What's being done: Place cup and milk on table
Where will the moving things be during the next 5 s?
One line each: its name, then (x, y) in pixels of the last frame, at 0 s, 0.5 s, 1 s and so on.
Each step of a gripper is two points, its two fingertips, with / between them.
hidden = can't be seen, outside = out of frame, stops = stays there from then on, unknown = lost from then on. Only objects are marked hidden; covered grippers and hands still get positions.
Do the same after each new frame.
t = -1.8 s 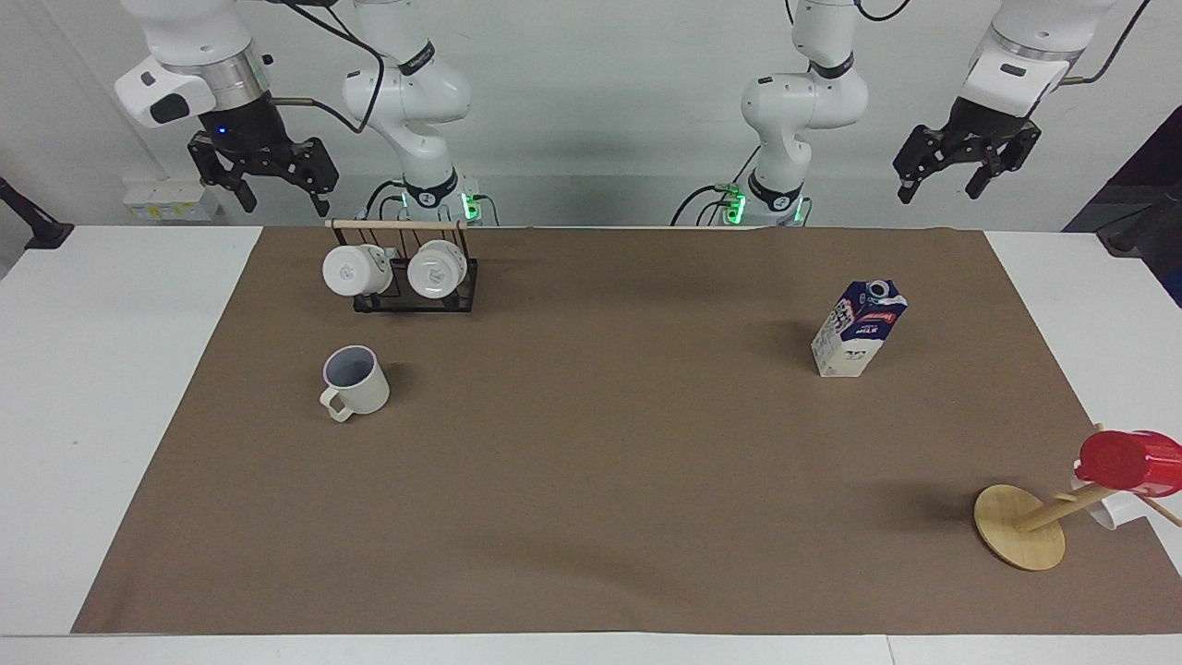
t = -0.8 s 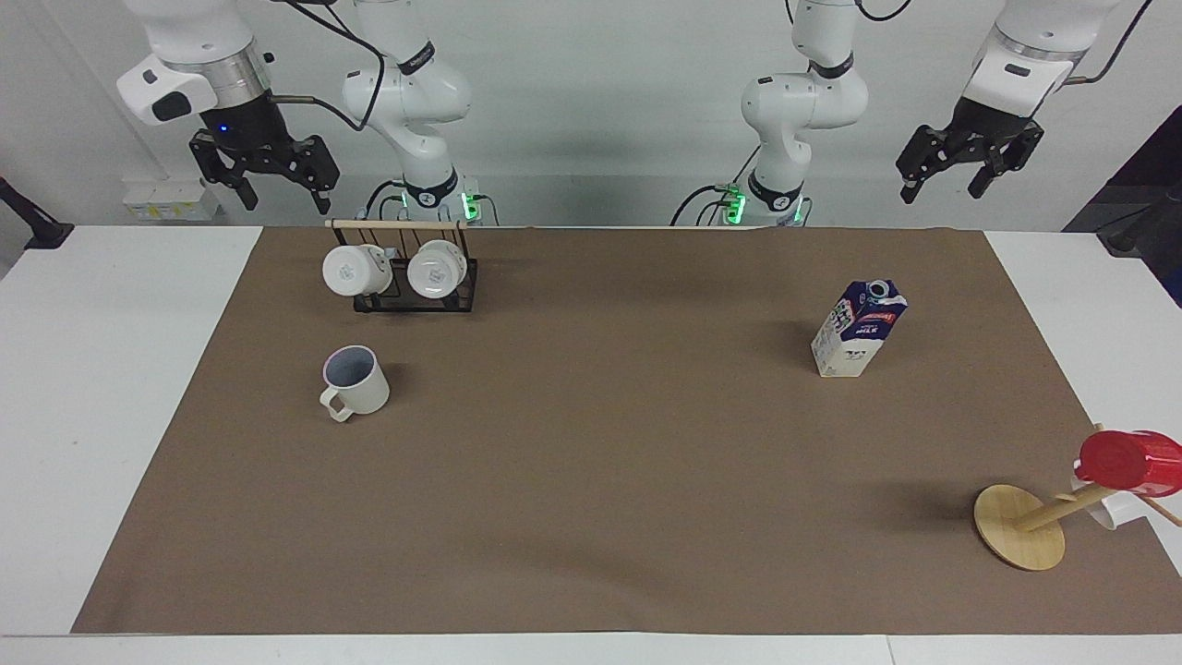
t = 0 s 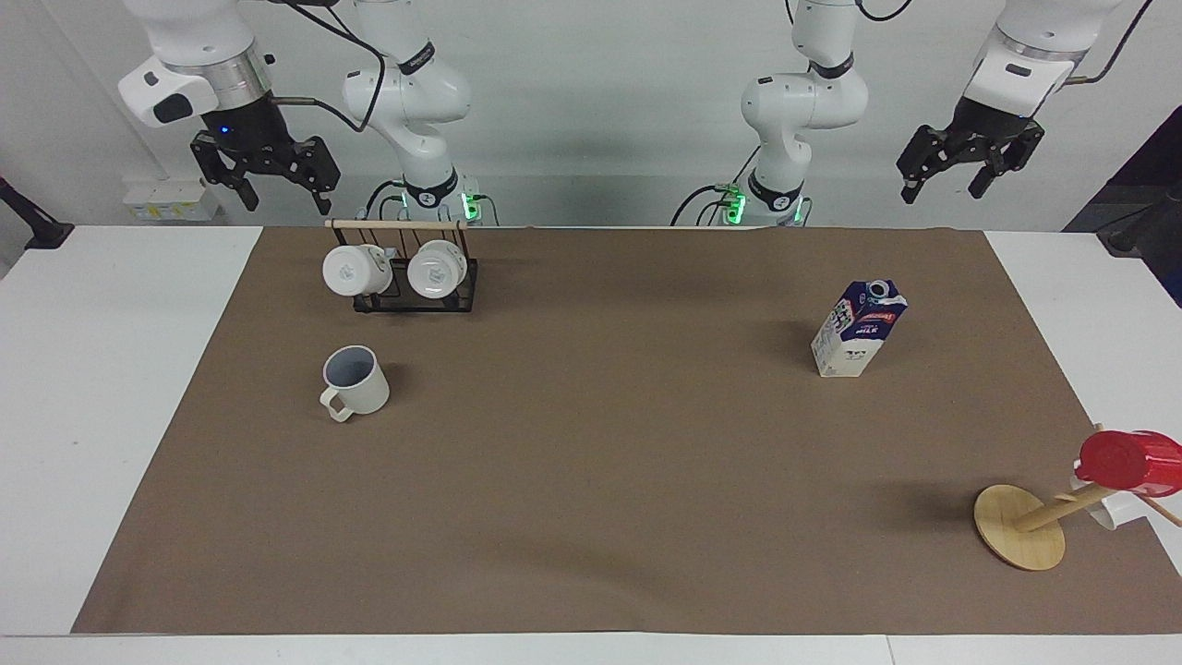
white mug: (355, 381) (355, 381) (355, 381) (355, 381) (355, 381) (355, 381) (355, 381) (355, 381) (353, 380) (344, 373) (430, 343)
robot's right gripper: (255, 206)/(323, 211) (256, 207)/(323, 211) (256, 207)/(323, 211) (267, 237)/(333, 241) (309, 299)/(369, 300) (334, 346)/(389, 345) (344, 373)/(397, 372) (350, 376)/(398, 375) (371, 379)/(378, 380) (369, 370)/(371, 371) (451, 341)/(454, 341)

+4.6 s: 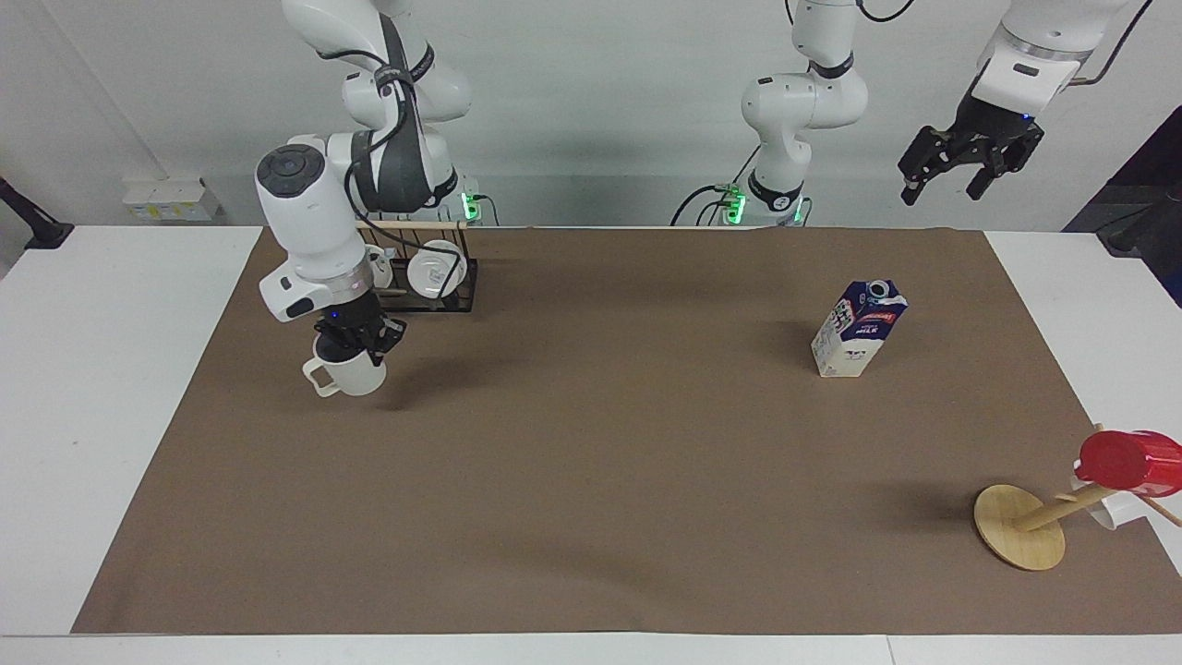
white mug: (347, 366) (449, 338) (530, 334) (586, 342) (599, 350) (598, 358) stops
blue and white milk carton: (857, 329) (857, 329) (857, 329) (857, 329) (857, 329) (857, 329) (857, 329) (857, 329) (857, 329) (861, 325) (807, 320)
robot's left gripper: (911, 200)/(972, 195) (912, 200)/(972, 195) (911, 200)/(972, 195) (909, 201)/(970, 196) (883, 240)/(940, 235) (861, 265)/(916, 261) (850, 279)/(904, 277) (849, 293)/(902, 293) (854, 301)/(893, 302) (866, 299)/(890, 299) (809, 291)/(833, 291)
robot's right gripper: (375, 362)/(377, 362) (473, 336)/(475, 337) (563, 328)/(565, 329) (613, 345)/(615, 345) (630, 354)/(632, 354) (622, 360)/(624, 360) (617, 363)/(627, 364) (569, 349)/(619, 360) (488, 313)/(547, 321) (387, 290)/(450, 295) (305, 258)/(370, 262)

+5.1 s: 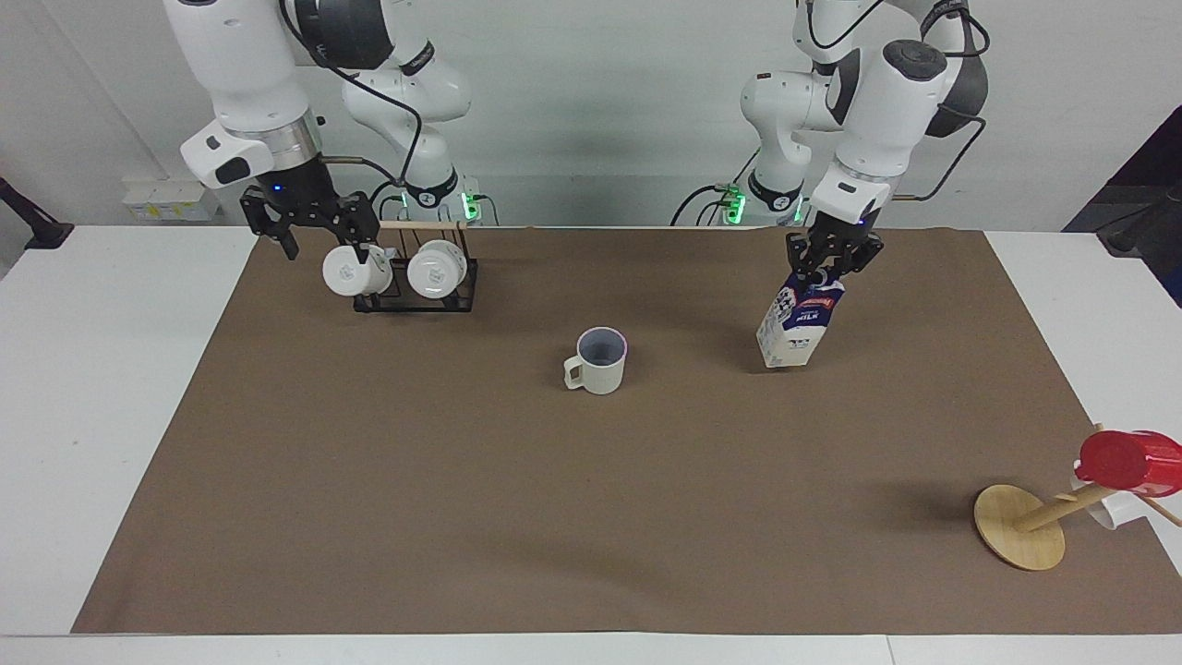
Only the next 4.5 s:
blue and white milk carton: (800, 320) (715, 327) (689, 333) (676, 334) stops
robot's left gripper: (802, 291)/(826, 290) (717, 297)/(741, 296) (688, 305)/(712, 305) (667, 311)/(692, 309) (662, 300)/(714, 295) (706, 238)/(765, 234) (851, 195)/(917, 195) (887, 192)/(955, 192) (914, 206)/(981, 204) (918, 205)/(985, 203)
robot's right gripper: (294, 255)/(359, 259) (231, 202)/(299, 209) (237, 198)/(306, 204) (259, 205)/(328, 206) stops

